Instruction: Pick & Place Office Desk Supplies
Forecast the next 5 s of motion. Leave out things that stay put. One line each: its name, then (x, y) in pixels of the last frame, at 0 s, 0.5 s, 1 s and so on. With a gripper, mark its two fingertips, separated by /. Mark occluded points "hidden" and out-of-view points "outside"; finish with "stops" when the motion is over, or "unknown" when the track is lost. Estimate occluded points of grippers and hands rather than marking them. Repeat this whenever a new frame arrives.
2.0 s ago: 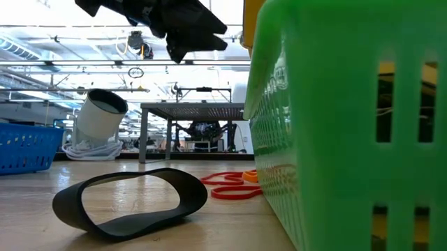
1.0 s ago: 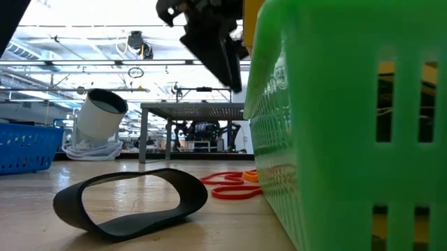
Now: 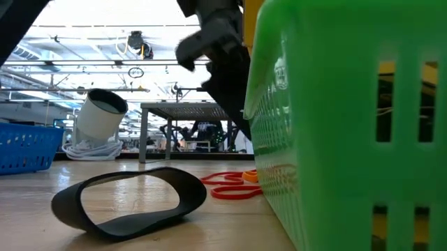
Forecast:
red rubber band: (226, 178) (226, 178) (226, 178) (226, 178) (225, 178) (208, 151) (148, 122) (79, 95) (17, 80) (10, 113) (9, 131)
orange rubber band: (261, 176) (261, 176) (261, 176) (261, 176) (262, 176) (216, 169) (204, 168) stops
robot's left gripper: (267, 141)/(257, 140) (252, 160)/(241, 161) (244, 173)/(237, 177) (233, 194)/(229, 197) (221, 193)/(221, 193) (203, 128)/(203, 128) (178, 59)/(178, 59) (115, 24)/(115, 24) (21, 45)/(21, 45) outside outside

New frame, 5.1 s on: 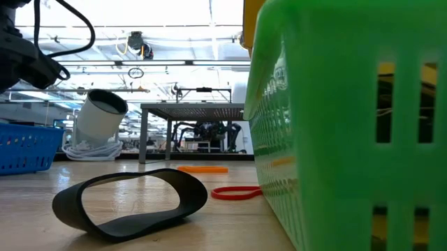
red rubber band: (8, 134) (8, 134) (12, 119) (27, 94) (12, 99) (6, 114) (5, 117) (4, 115) (3, 112) (3, 112) (8, 115)
robot's left gripper: outside outside outside (32, 73)/(42, 63) outside/(5, 74) outside outside outside outside outside outside
robot's right gripper: (331, 28)/(326, 38) (331, 28)/(326, 38) (331, 26)/(326, 37) (331, 24)/(326, 36) (332, 24)/(326, 36) (332, 24)/(326, 36) (332, 24)/(326, 36) (332, 24)/(326, 36) (332, 24)/(326, 36) (332, 24)/(326, 37) (314, 9)/(307, 21)

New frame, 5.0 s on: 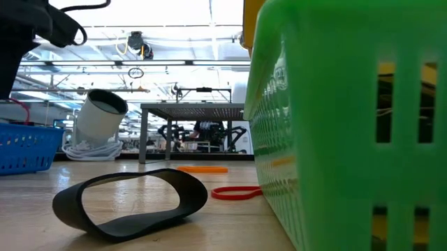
red rubber band: (8, 115) (7, 107) (7, 99) (6, 91) (19, 106) (33, 121) (43, 133) stops
robot's left gripper: outside (27, 105)/(33, 106) (18, 76)/(19, 71) outside (15, 52)/(15, 41) (11, 51)/(10, 39) (7, 50)/(6, 37) (11, 69)/(6, 63) (89, 40)/(88, 30) (153, 42)/(152, 31) (190, 108)/(190, 103)
robot's right gripper: (314, 9)/(307, 21) outside outside outside/(140, 1) outside/(119, 13) (101, 19)/(110, 34) (99, 22)/(108, 38) (101, 6)/(110, 21) outside outside/(266, 6) (282, 9)/(280, 22)

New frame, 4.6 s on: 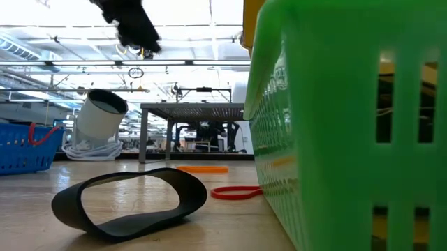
orange rubber band: (203, 169) (203, 169) (203, 169) (203, 169) (203, 169) (203, 169) (203, 169) (203, 169) (199, 160) (193, 149) (187, 137)
robot's left gripper: (165, 53)/(164, 42) (198, 109)/(197, 105) (210, 120)/(208, 118) (204, 144)/(202, 144) (200, 158)/(198, 160) (201, 158)/(199, 164) (206, 173)/(205, 181) (209, 177)/(209, 179) (213, 177)/(213, 178) (201, 175)/(201, 175) (179, 129)/(179, 129)
robot's right gripper: outside/(273, 9) (282, 12)/(279, 25) (282, 17)/(279, 30) stops

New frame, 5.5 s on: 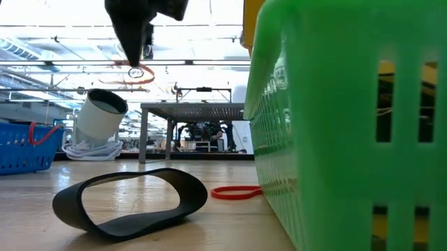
orange rubber band: (127, 73) (82, 50) (34, 94) hidden hidden hidden hidden hidden hidden hidden hidden
robot's left gripper: (133, 67)/(133, 67) (78, 42)/(78, 41) (24, 88)/(24, 88) outside outside (10, 129)/(12, 128) (92, 72)/(90, 61) (100, 24)/(91, 14) (88, 32)/(74, 21) (85, 41)/(70, 31) (85, 40)/(72, 24)
robot's right gripper: (282, 19)/(280, 31) (282, 19)/(280, 31) (283, 22)/(280, 34) (283, 22)/(280, 34) (283, 22)/(280, 34) (286, 18)/(282, 31) (285, 6)/(282, 20) outside/(278, 11) outside/(271, 9) (255, 1)/(255, 15) outside/(218, 9)

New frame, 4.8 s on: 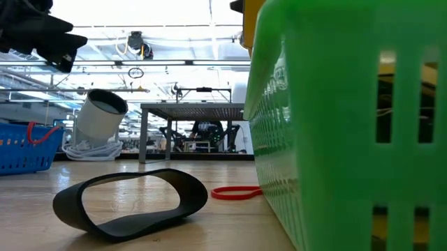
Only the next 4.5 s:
robot's right gripper: outside/(229, 11) (212, 5)/(213, 17) (226, 47)/(226, 52) (240, 72)/(232, 76) (298, 110)/(279, 114) (310, 136)/(287, 141) (299, 138)/(274, 138) (313, 130)/(286, 134) (320, 153)/(291, 155) (302, 165)/(273, 164)

